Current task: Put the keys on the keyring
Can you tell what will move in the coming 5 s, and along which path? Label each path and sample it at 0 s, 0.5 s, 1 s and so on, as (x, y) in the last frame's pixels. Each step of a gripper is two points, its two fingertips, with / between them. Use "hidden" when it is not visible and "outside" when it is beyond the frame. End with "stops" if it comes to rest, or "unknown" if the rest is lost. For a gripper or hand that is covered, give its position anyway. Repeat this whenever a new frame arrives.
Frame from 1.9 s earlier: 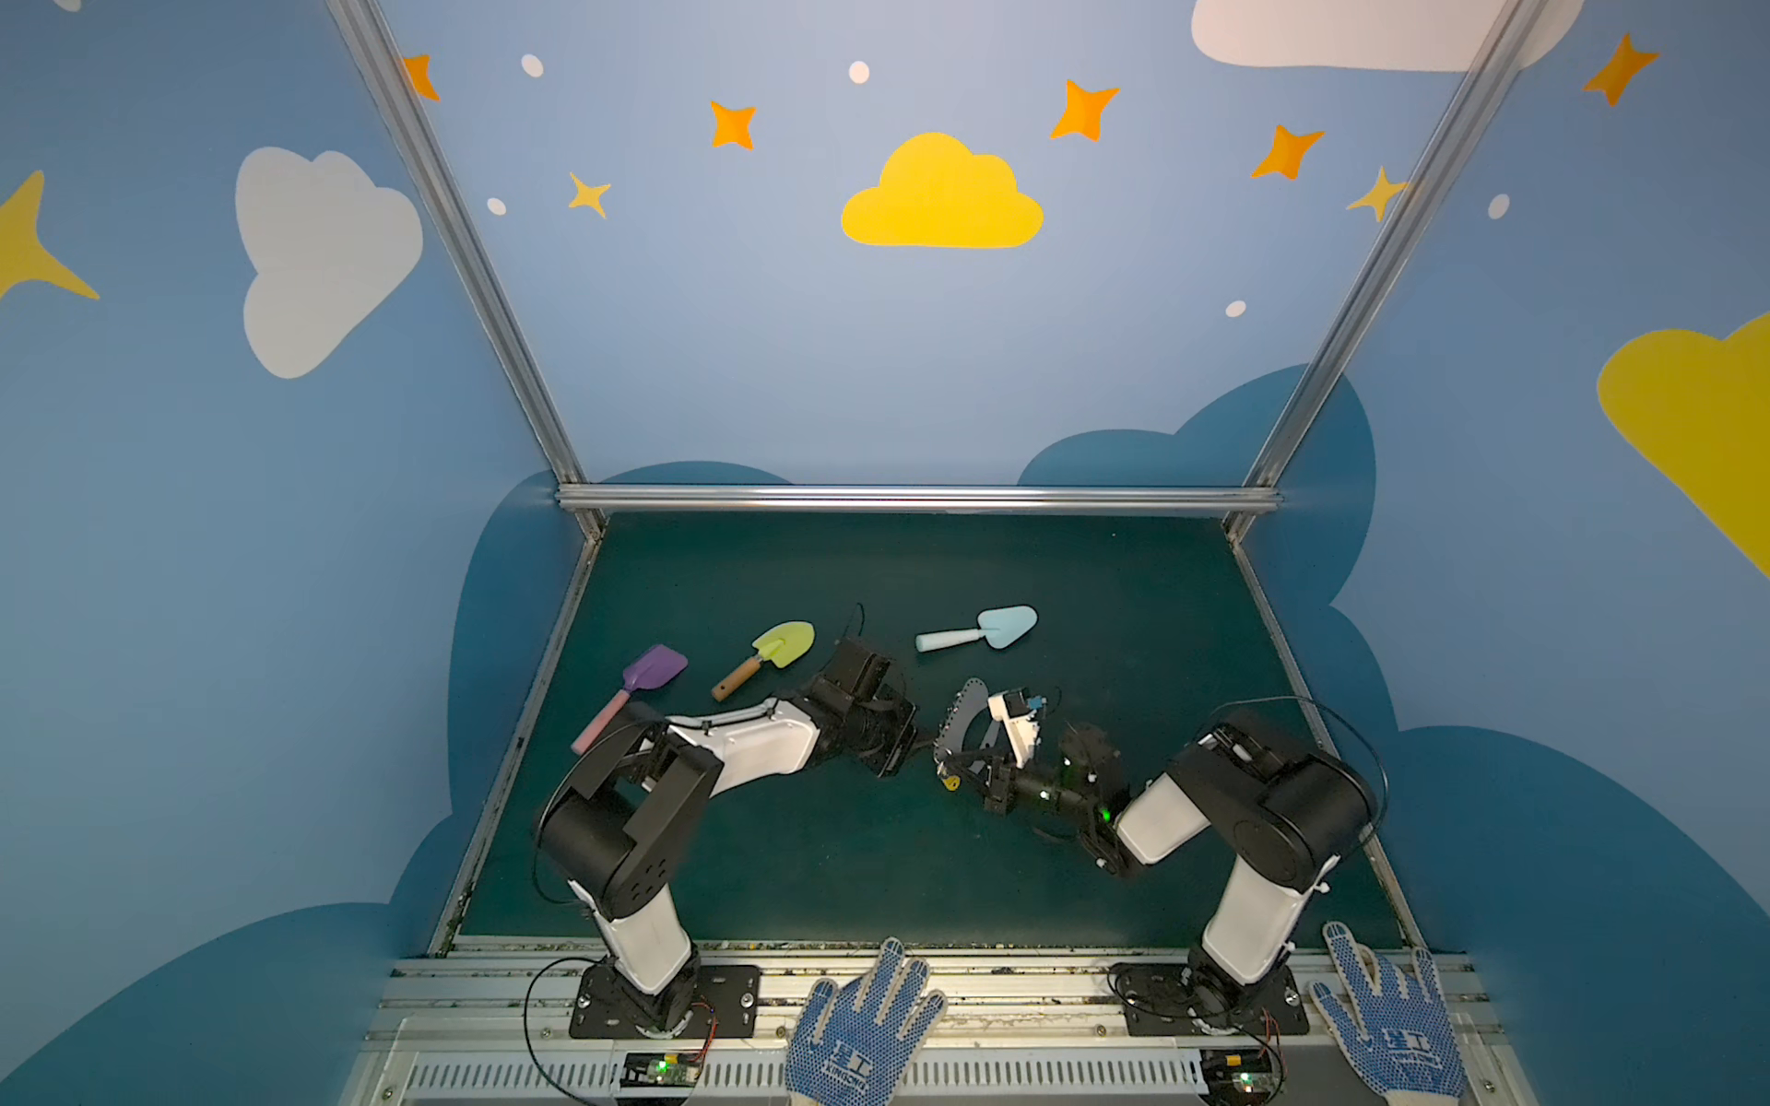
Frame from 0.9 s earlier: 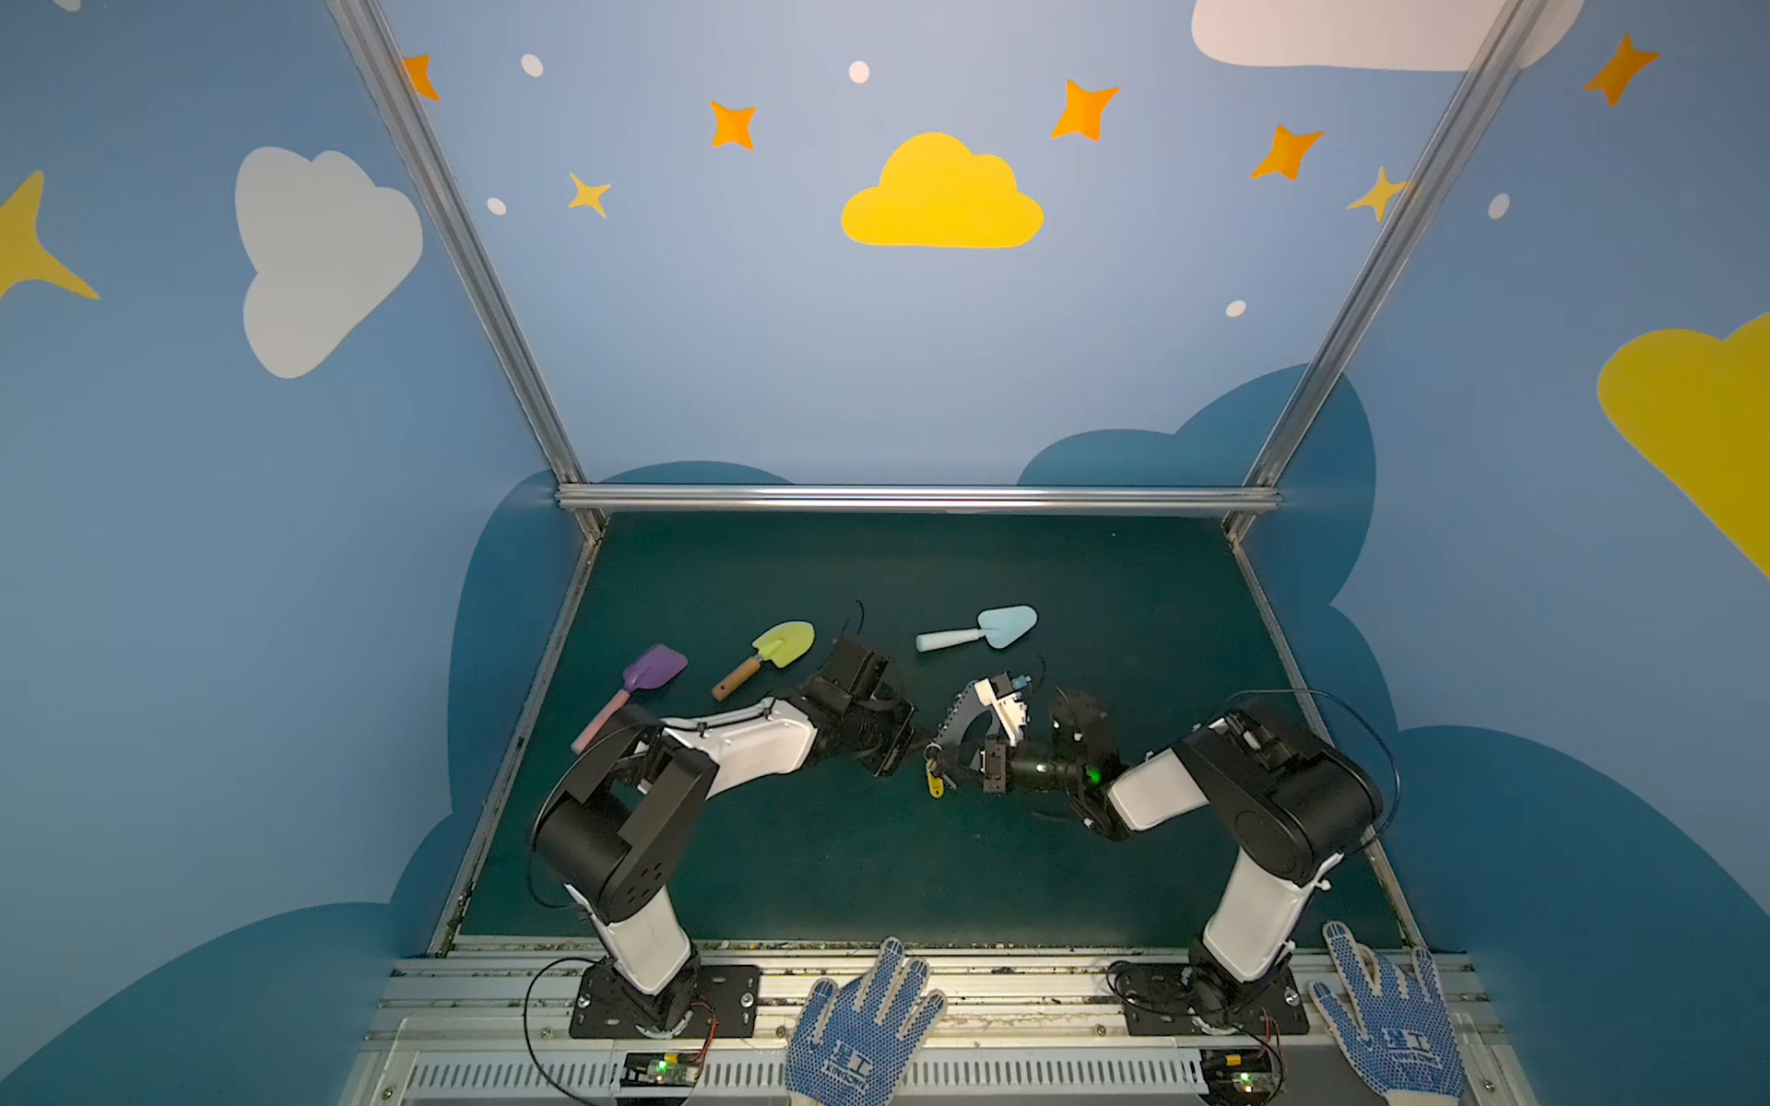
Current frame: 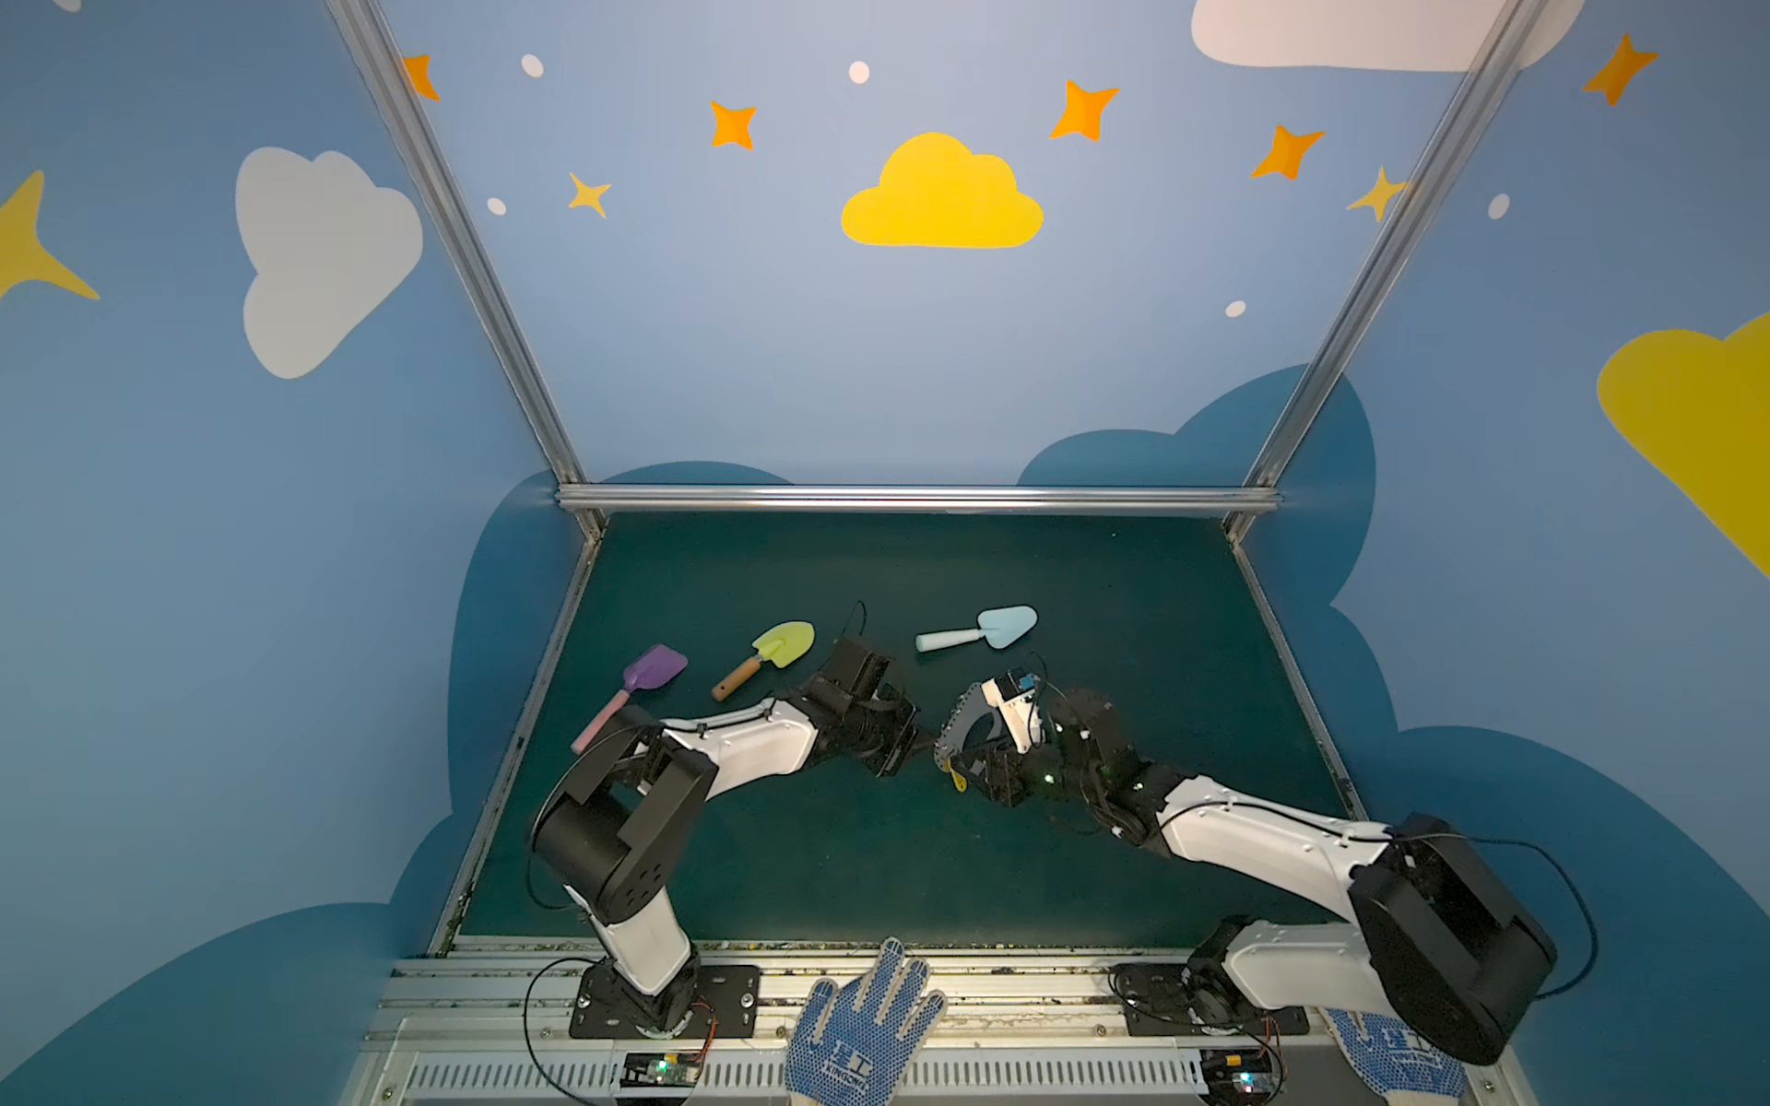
left gripper: (935, 735)/(926, 747) (938, 735)/(929, 747) (938, 734)/(929, 747) (938, 733)/(929, 747) (939, 733)/(930, 747) (940, 733)/(932, 747) (943, 733)/(934, 747) (941, 733)/(932, 744) (940, 730)/(932, 742) (947, 722)/(938, 733) (957, 706)/(949, 719)

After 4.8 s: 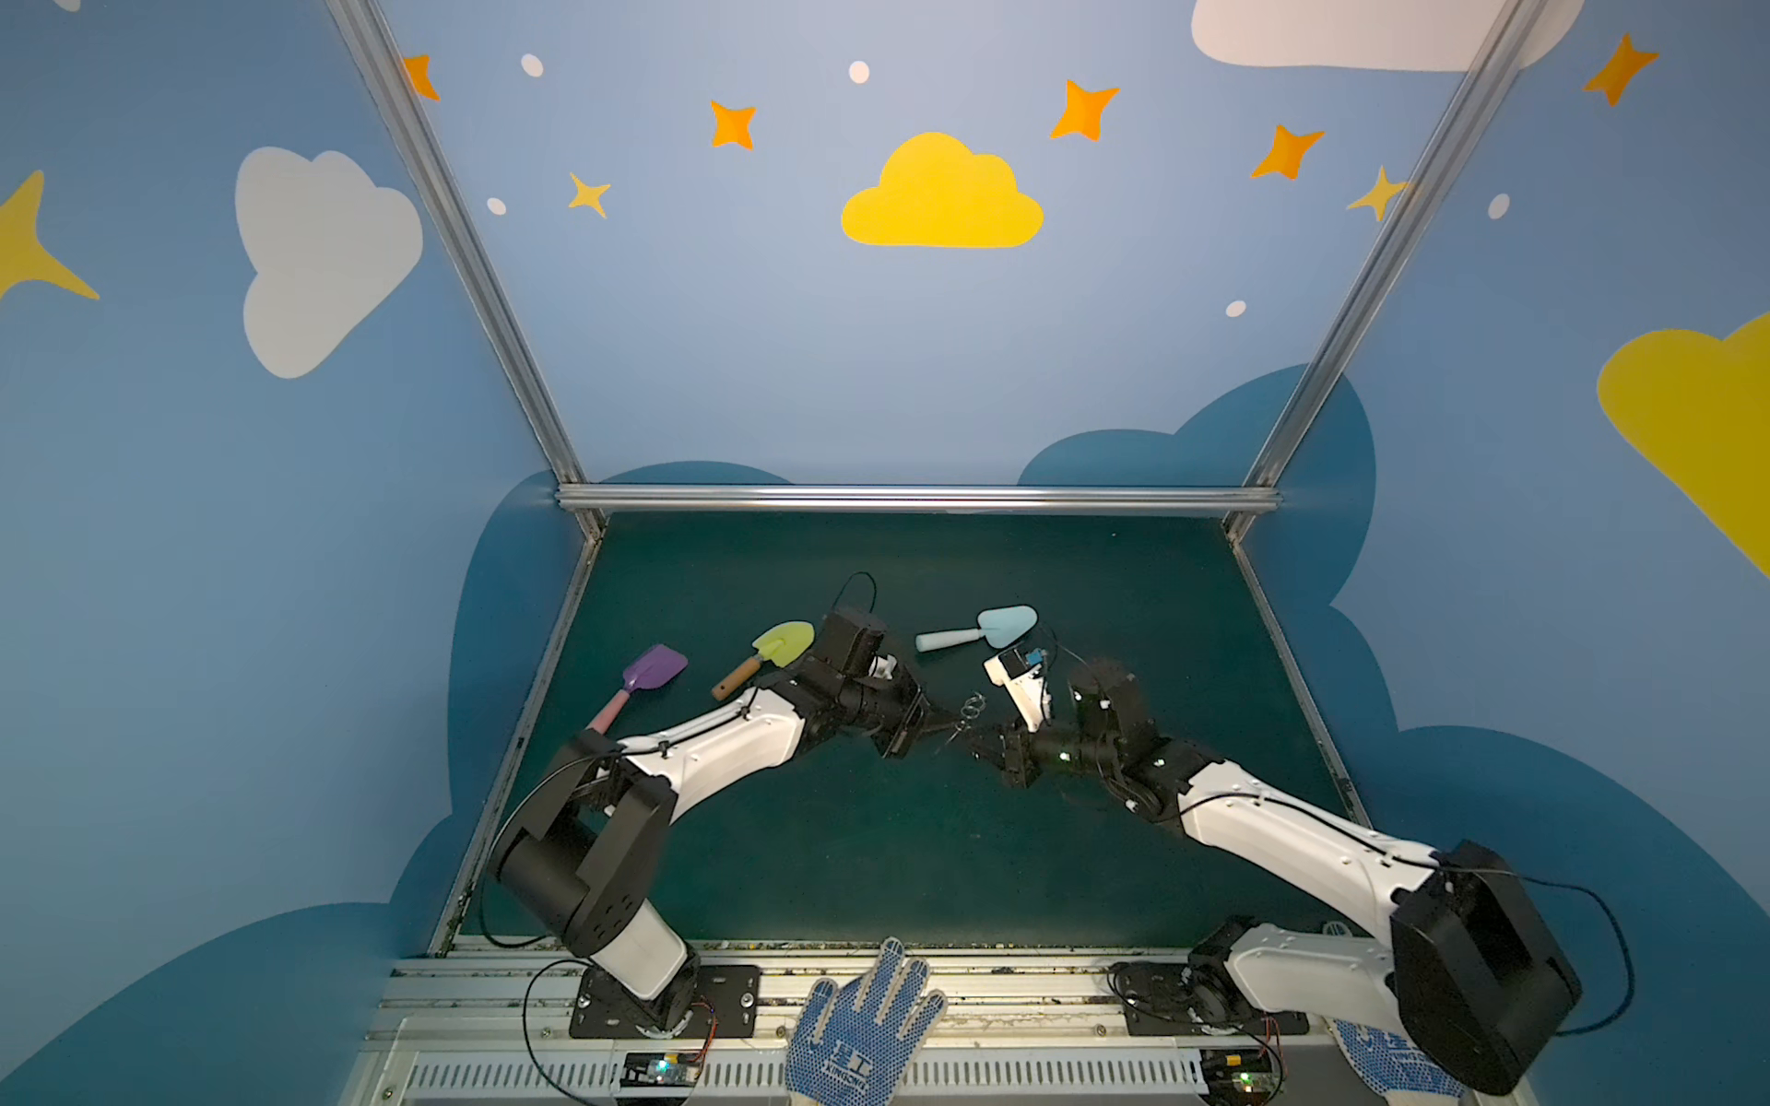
grey metal keyring plate with rings: (973, 722) (984, 738) (965, 820) (986, 789) (988, 767) (956, 790) (968, 793) (958, 775) (947, 760) (957, 713) (935, 680)
yellow-headed key: hidden (966, 743) (960, 771) (960, 757) (962, 756) (962, 766) (955, 765) (950, 750) (948, 734) (973, 705) (962, 661)
left gripper: (951, 716)/(943, 727) (960, 688)/(951, 703) (950, 653)/(939, 675) (942, 656)/(931, 680) (934, 678)/(923, 697) (919, 723)/(910, 740) (925, 728)/(911, 741) (926, 738)/(912, 750) (928, 740)/(914, 753) (913, 722)/(899, 733) (910, 708)/(896, 722)
right gripper: (971, 744)/(973, 755) (960, 727)/(962, 738) (960, 743)/(962, 754) (959, 730)/(961, 741) (954, 731)/(957, 742) (956, 738)/(959, 749) (949, 735)/(952, 746) (943, 720)/(948, 731) (939, 703)/(944, 714) (957, 677)/(962, 688) (949, 633)/(951, 644)

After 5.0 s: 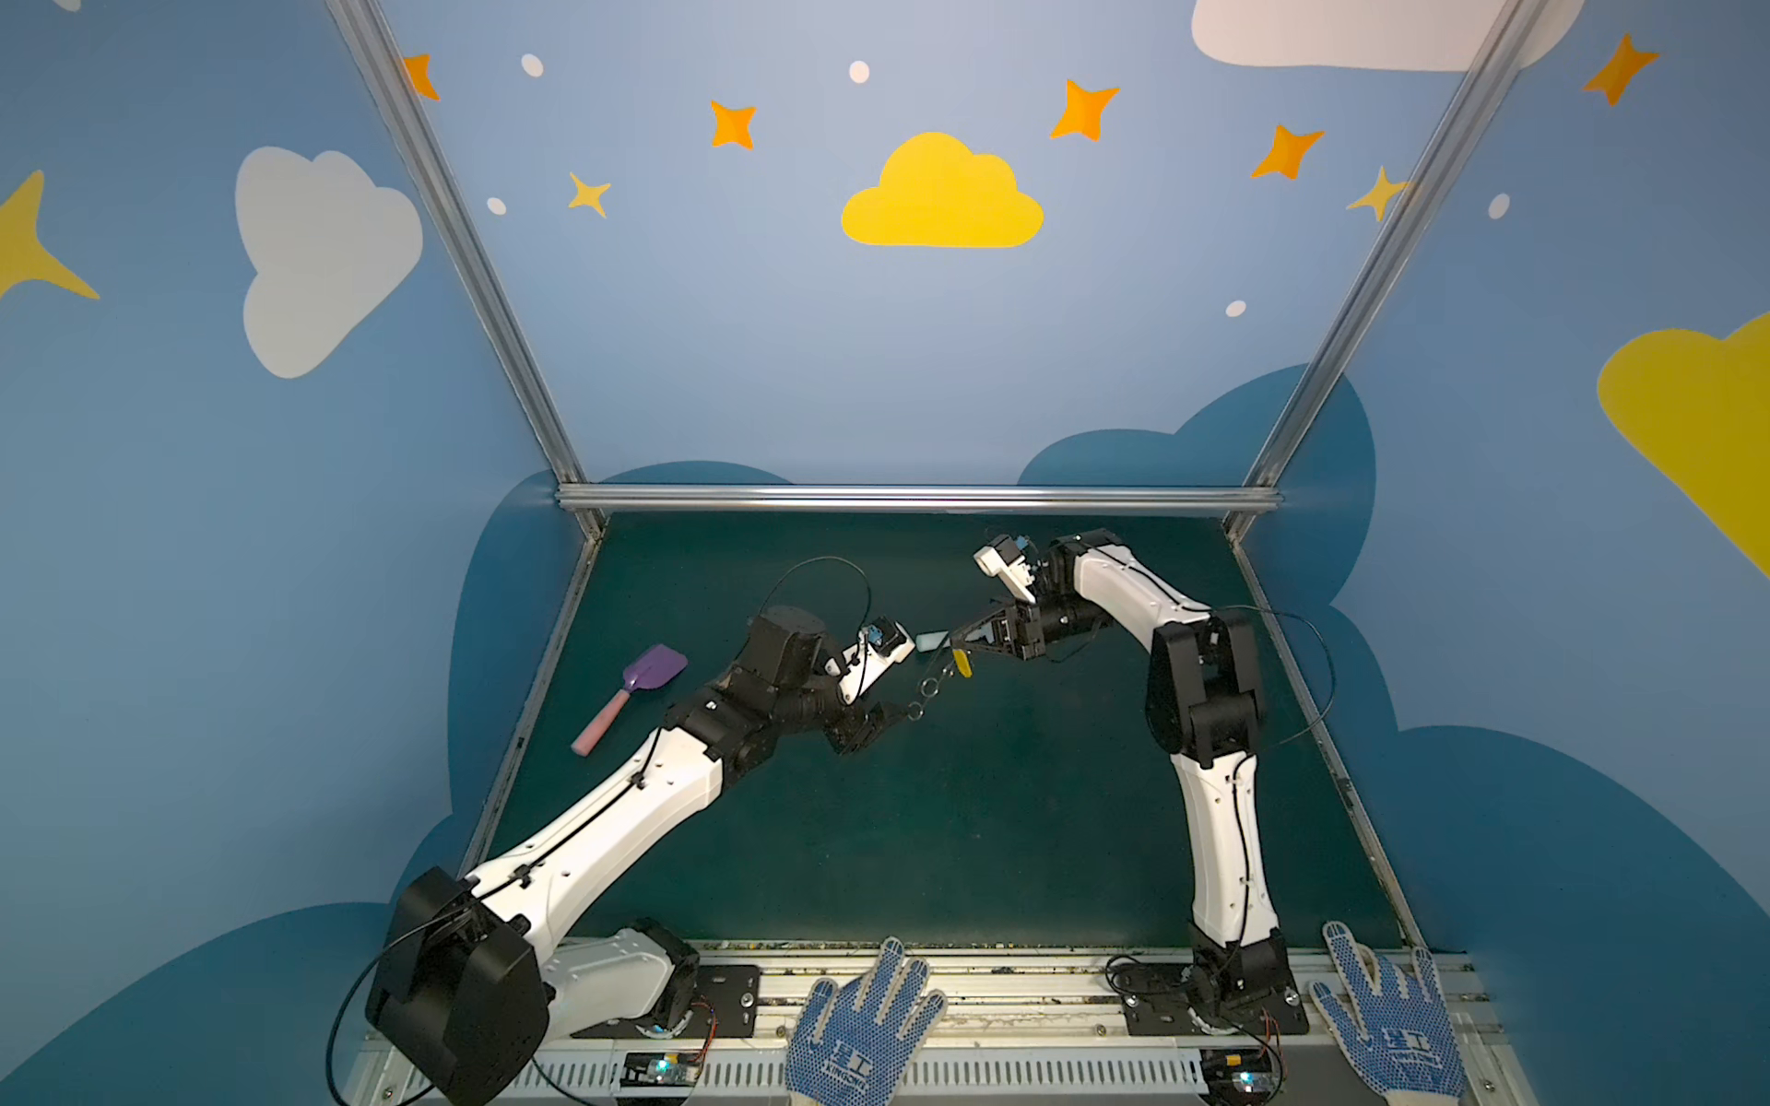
grey metal keyring plate with rings: (935, 680) (954, 633) (949, 628) (955, 684) (960, 733) (962, 747) (956, 755) (950, 764) (957, 767) stops
yellow-headed key: (962, 661) (962, 622) (949, 622) (958, 673) (966, 716) (966, 727) (956, 740) stops
left gripper: (910, 708)/(896, 722) (910, 708)/(896, 722) (893, 683)/(882, 697) (898, 688)/(887, 701) (907, 695)/(895, 709) (931, 711)/(917, 725) (935, 711)/(922, 728) (933, 718)/(920, 735) (933, 735)/(919, 748) (937, 743)/(924, 755) (923, 727)/(909, 740)
right gripper: (949, 633)/(951, 644) (949, 594)/(951, 606) (946, 600)/(951, 611) (944, 645)/(950, 656) (944, 683)/(949, 694) (944, 697)/(949, 708) (936, 709)/(943, 719) stops

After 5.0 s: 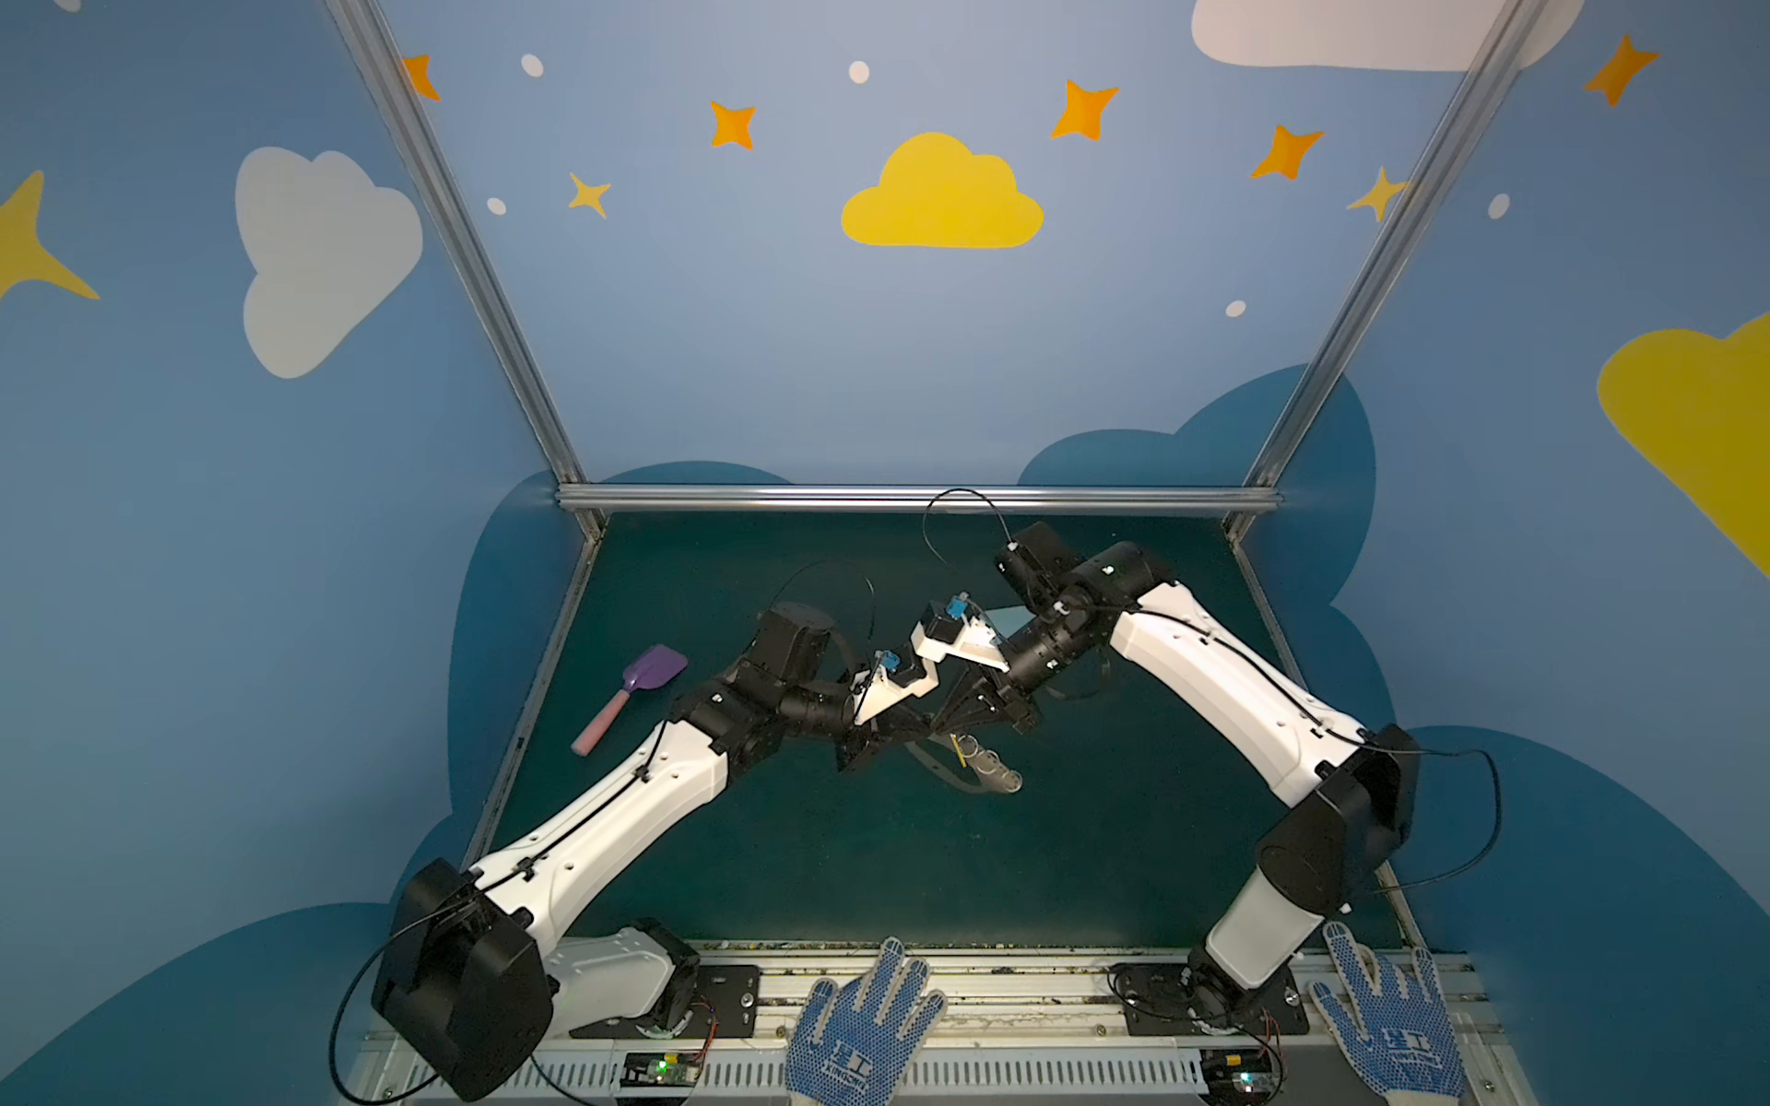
grey metal keyring plate with rings: (965, 760) (946, 727) (929, 716) stops
yellow-headed key: (962, 747) hidden (962, 727) (962, 725) (959, 710) (953, 698) (941, 695) (946, 683) (957, 694) stops
left gripper: (924, 727)/(910, 741) (913, 719)/(902, 733) (907, 708)/(896, 722) (905, 705)/(894, 719) (906, 696)/(895, 712) stops
right gripper: (938, 722)/(946, 730) (938, 724)/(946, 733) (971, 741)/(982, 758) (971, 718)/(980, 739) (956, 716)/(965, 734) (940, 713)/(948, 729) (939, 702)/(946, 717) (957, 688)/(962, 705) (971, 696)/(978, 712) (963, 699)/(970, 714) (944, 692)/(949, 706)

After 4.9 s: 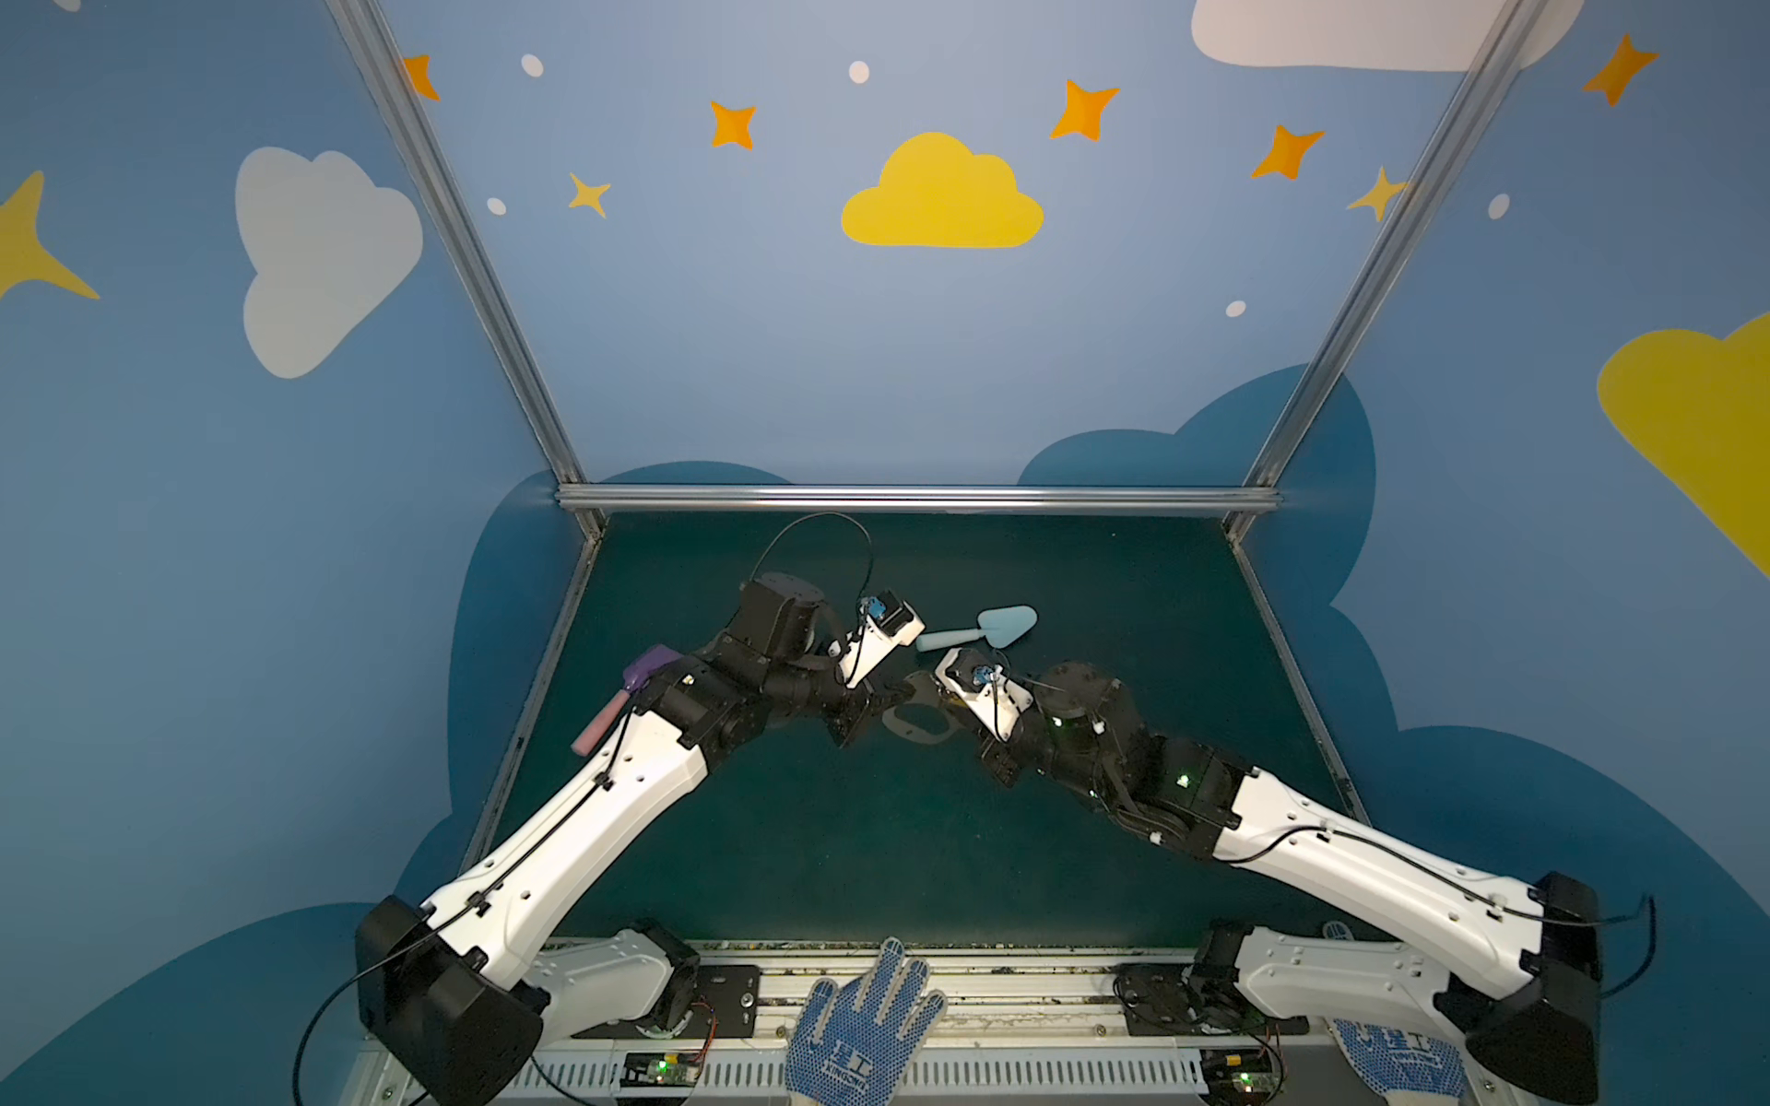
grey metal keyring plate with rings: (924, 711) (926, 712) (935, 718) (949, 724) (955, 732) (958, 736) (961, 742) (965, 753) (967, 762) (955, 755) (946, 758)
yellow-headed key: (954, 702) (962, 707) (969, 710) (977, 721) stops
left gripper: (915, 688)/(904, 702) (917, 690)/(906, 704) (922, 696)/(911, 710) (926, 701)/(914, 715) (929, 706)/(918, 719) (929, 705)/(919, 719) (930, 697)/(924, 720) (931, 691)/(933, 722) (933, 686)/(941, 725) (943, 685)/(947, 729) (960, 683)/(957, 724)
right gripper: (943, 694)/(949, 708) (949, 687)/(954, 700) (960, 687)/(964, 698) (972, 697)/(974, 708) (974, 704)/(977, 715) stops

